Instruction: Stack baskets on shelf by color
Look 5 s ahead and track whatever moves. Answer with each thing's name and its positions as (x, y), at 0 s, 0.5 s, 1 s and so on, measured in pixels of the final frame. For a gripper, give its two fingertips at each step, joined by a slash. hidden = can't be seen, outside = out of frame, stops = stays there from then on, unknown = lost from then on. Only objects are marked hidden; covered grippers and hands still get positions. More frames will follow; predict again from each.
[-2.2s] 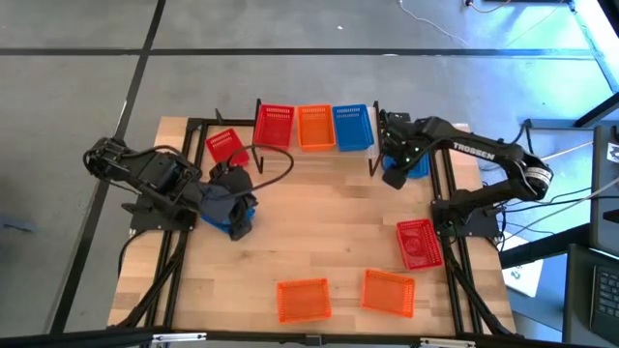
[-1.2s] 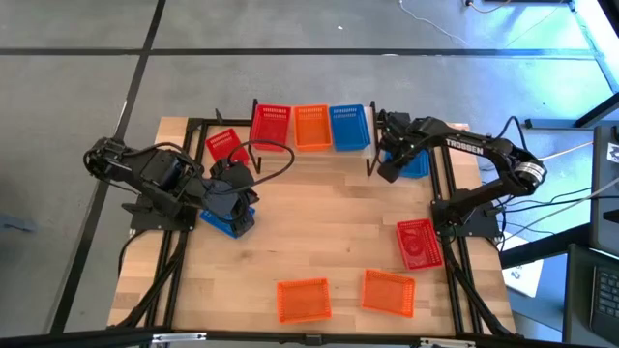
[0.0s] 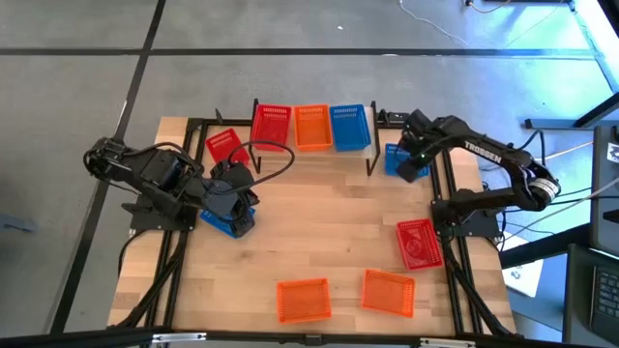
blue plastic basket: (407, 160) (407, 160) (407, 159) (411, 162) (423, 150) (395, 130) (368, 109) (362, 114) (360, 122) (354, 129) (354, 128)
robot's left gripper: (259, 199)/(260, 202) (259, 199)/(260, 202) (259, 199)/(260, 201) (259, 199)/(260, 201) (259, 198)/(260, 201) (259, 167)/(260, 170) (256, 157)/(258, 160) (248, 155)/(249, 158) (247, 157)/(249, 159) stops
robot's right gripper: (408, 172)/(411, 168) (406, 173)/(408, 169) (403, 174)/(405, 171) (400, 171)/(400, 170) (412, 154)/(412, 154) (395, 121)/(395, 121) (360, 109)/(360, 109) (348, 113)/(349, 113) (351, 117)/(351, 117) (350, 116)/(353, 116) (329, 117)/(332, 116)

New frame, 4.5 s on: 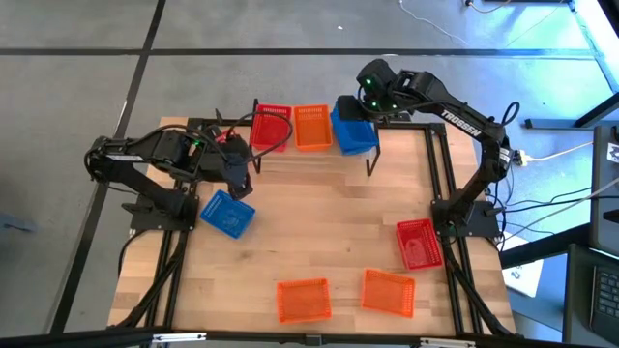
robot's left gripper: (246, 158)/(247, 161) (246, 160)/(247, 163) (246, 160)/(247, 163) (246, 160)/(247, 163) (246, 160)/(247, 163) (246, 160)/(247, 163) (246, 160)/(247, 163) (239, 170)/(241, 172) (229, 191)/(231, 192) (250, 218)/(252, 221) (252, 247)/(252, 250)
robot's right gripper: (350, 116)/(353, 116) (329, 117)/(332, 116) (339, 127)/(339, 127) (346, 128)/(346, 128) (338, 123)/(338, 123) (341, 127)/(341, 127) (334, 120)/(334, 120) (359, 144)/(359, 144) (379, 196)/(379, 196) (377, 231)/(377, 231) (368, 277)/(368, 277)

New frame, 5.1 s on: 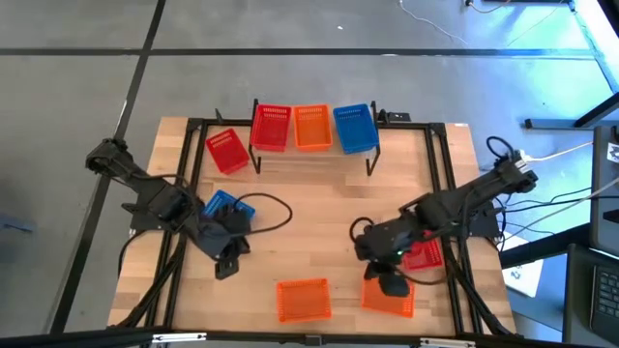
orange plastic basket: (388, 292) (388, 292) (388, 292) (385, 290) (376, 286) (361, 271) (329, 194) (317, 116) stops
robot's left gripper: (250, 249)/(251, 252) (252, 253)/(252, 256) (252, 253)/(252, 256) (253, 253)/(253, 256) (253, 253)/(253, 256) (256, 248)/(256, 251) (256, 206)/(256, 209) (262, 166)/(263, 169) (262, 156)/(263, 159) stops
robot's right gripper: (366, 279)/(366, 279) (374, 277)/(373, 269) (376, 274)/(375, 266) (376, 277)/(376, 269) (379, 275)/(379, 273) (354, 252)/(354, 252) (327, 173)/(327, 173) (331, 101)/(331, 101) (322, 109)/(322, 109) stops

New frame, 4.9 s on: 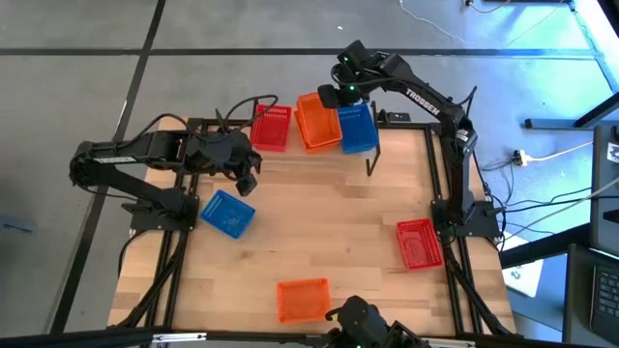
robot's right gripper: (326, 107)/(328, 107) (326, 107)/(328, 107) (325, 109)/(326, 109) (328, 111)/(328, 111) (329, 110)/(330, 110) (327, 109)/(329, 108) (328, 107)/(330, 106) (328, 106)/(330, 105) (324, 106)/(328, 105) (312, 82)/(316, 81) (310, 87)/(311, 87)

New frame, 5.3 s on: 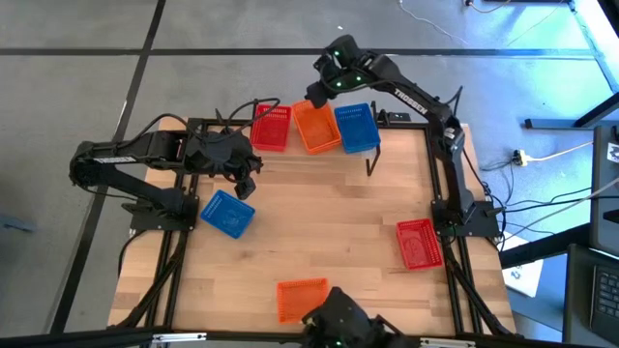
robot's left gripper: (263, 161)/(264, 164) (263, 161)/(264, 164) (263, 161)/(264, 164) (262, 161)/(263, 164) (262, 161)/(263, 164) (244, 176)/(245, 179) (234, 195)/(235, 198) (233, 181)/(237, 187) (222, 161)/(229, 163) (226, 164)/(232, 165) (224, 156)/(231, 156)
robot's right gripper: (305, 97)/(305, 97) (306, 101)/(306, 101) (330, 160)/(330, 160) (321, 161)/(321, 161) (315, 152)/(315, 152) (317, 155)/(317, 155) (340, 164)/(340, 164) (352, 164)/(352, 164) (354, 163)/(354, 163) (357, 168)/(357, 168) (357, 168)/(357, 168)

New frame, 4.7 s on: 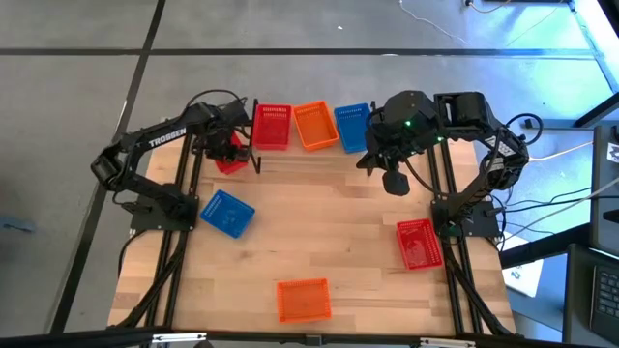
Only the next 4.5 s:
red plastic basket: (227, 151) (227, 151) (227, 151) (227, 151) (227, 151) (227, 151) (227, 151) (221, 150) (210, 136) (212, 110)
robot's left gripper: (225, 162)/(231, 163) (221, 149)/(227, 147) (229, 131)/(234, 128) (232, 134)/(237, 132) (231, 132)/(236, 130) (232, 132)/(237, 130) (234, 137)/(239, 135) (236, 138)/(237, 138) (225, 124)/(225, 124) (225, 93)/(225, 93)

